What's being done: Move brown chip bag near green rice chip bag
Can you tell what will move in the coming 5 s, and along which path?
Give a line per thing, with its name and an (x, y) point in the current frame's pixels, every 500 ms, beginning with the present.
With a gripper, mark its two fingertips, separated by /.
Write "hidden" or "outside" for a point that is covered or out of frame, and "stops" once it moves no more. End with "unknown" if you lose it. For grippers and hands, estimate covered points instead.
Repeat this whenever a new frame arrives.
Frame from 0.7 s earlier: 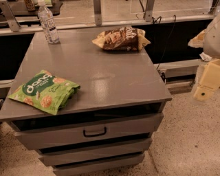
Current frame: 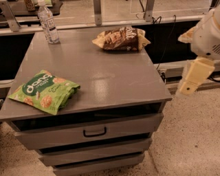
brown chip bag: (122, 40) (122, 40) (122, 40) (122, 40) (122, 40) (121, 40) (121, 41) (119, 41) (114, 40) (107, 42) (93, 52)
robot gripper: (181, 95)/(179, 39) (155, 78)/(158, 28) (133, 63)/(140, 19) (122, 57)/(130, 18) (118, 54)/(126, 20) (119, 54)/(125, 27) (119, 48)/(123, 31) (118, 41)/(121, 32) (115, 37)/(118, 28) (108, 36)/(111, 28) (94, 45)/(97, 37)

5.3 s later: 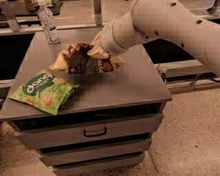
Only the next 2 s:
brown chip bag: (87, 60) (85, 65) (84, 67) stops
robot gripper: (88, 54)/(91, 45) (86, 59)/(88, 51) (92, 65)/(94, 47) (101, 71)/(103, 38) (111, 77)/(112, 30)

